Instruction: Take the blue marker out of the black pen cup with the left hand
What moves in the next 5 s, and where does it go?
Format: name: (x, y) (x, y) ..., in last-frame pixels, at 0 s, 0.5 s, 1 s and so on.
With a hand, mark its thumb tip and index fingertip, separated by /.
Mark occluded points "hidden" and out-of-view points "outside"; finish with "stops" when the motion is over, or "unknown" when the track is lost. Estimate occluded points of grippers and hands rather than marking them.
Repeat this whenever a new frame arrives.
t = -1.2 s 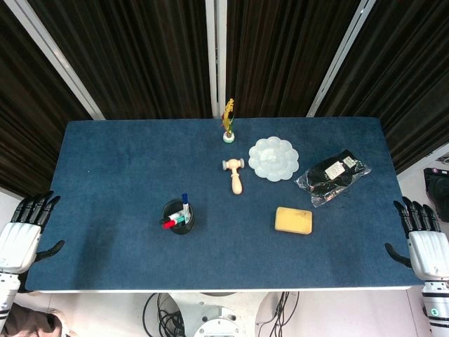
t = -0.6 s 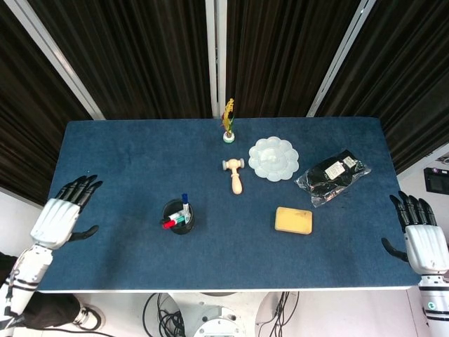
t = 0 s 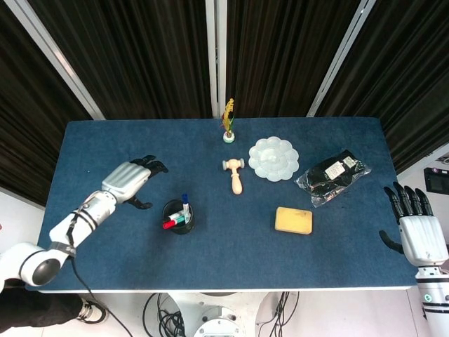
blue-capped white marker: (186, 209) (186, 209) (186, 209) (186, 209) (186, 209) (186, 209) (188, 202) (159, 173) hidden (147, 185) (148, 182)
left robot hand: (152, 205)/(168, 171) (168, 204)/(179, 185) (172, 211)/(183, 193) (177, 209)/(188, 195) (180, 206)/(187, 195) (183, 203)/(187, 196) (185, 196)/(190, 189) (157, 170)/(160, 163) (139, 164)/(141, 153) (145, 169)/(152, 151) (143, 185)/(153, 148)

